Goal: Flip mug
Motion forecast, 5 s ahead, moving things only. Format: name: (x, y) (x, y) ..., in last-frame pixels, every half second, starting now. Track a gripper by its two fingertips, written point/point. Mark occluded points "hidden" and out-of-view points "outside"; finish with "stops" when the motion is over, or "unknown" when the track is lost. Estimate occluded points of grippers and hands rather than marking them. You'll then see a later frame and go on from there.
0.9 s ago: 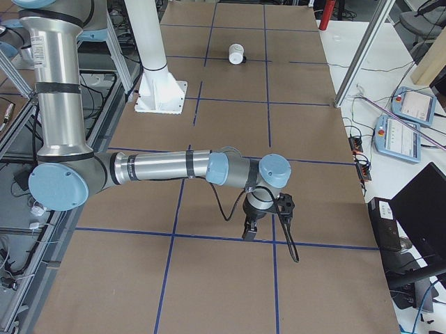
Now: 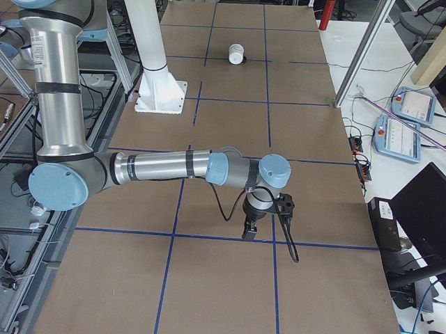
white mug: (237, 54) (237, 54) (237, 54) (237, 54) (237, 54) (236, 55) (236, 55) (239, 56) (245, 58) (248, 64) (250, 72)
left gripper: outside (258, 14)/(258, 11) (251, 25)/(251, 21) (244, 35)/(244, 32) (239, 44)/(238, 40) (237, 47)/(237, 43) (236, 49)/(235, 46) (239, 52)/(239, 49) (246, 55)/(245, 53) (251, 66)/(250, 63) (254, 75)/(253, 72)

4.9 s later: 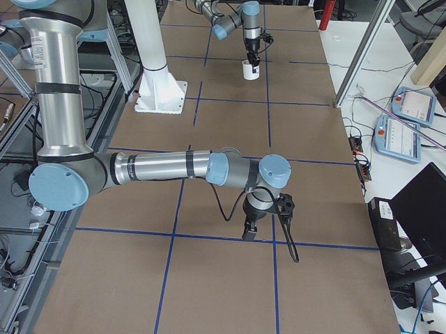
white mug: (251, 70) (246, 77) (241, 85) (236, 93) stops
left gripper: (254, 73)/(254, 71) (252, 79)/(250, 76) (250, 85)/(247, 82) (248, 90)/(244, 86) (257, 56)/(254, 52) (266, 22)/(265, 18) outside outside outside outside outside

